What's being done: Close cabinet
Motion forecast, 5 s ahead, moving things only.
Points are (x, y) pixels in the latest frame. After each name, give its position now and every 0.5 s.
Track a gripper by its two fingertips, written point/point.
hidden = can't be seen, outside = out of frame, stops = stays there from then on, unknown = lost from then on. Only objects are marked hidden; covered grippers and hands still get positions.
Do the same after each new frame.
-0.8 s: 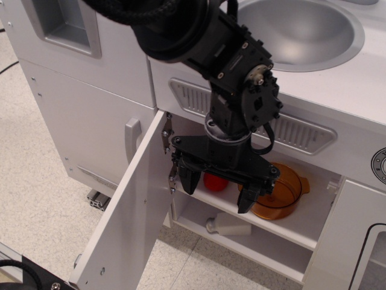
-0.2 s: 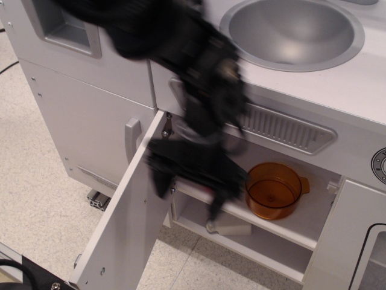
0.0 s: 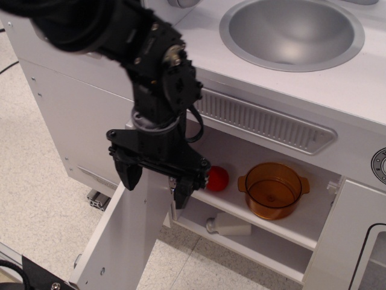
white cabinet door with gray handle: (128, 228) (128, 228) (140, 232) (186, 225) (221, 214) (224, 211) (229, 207) (233, 202) (239, 192) (245, 184) (244, 185)
black robot gripper: (130, 190)/(179, 208) (116, 197)/(164, 214) (120, 204)/(168, 221) (175, 208)/(226, 222) (211, 210)/(266, 225) (205, 215)/(257, 234) (202, 222)/(249, 241) (199, 229)/(241, 248) (210, 229)/(252, 246) (217, 231)/(259, 248) (203, 243)/(245, 264)

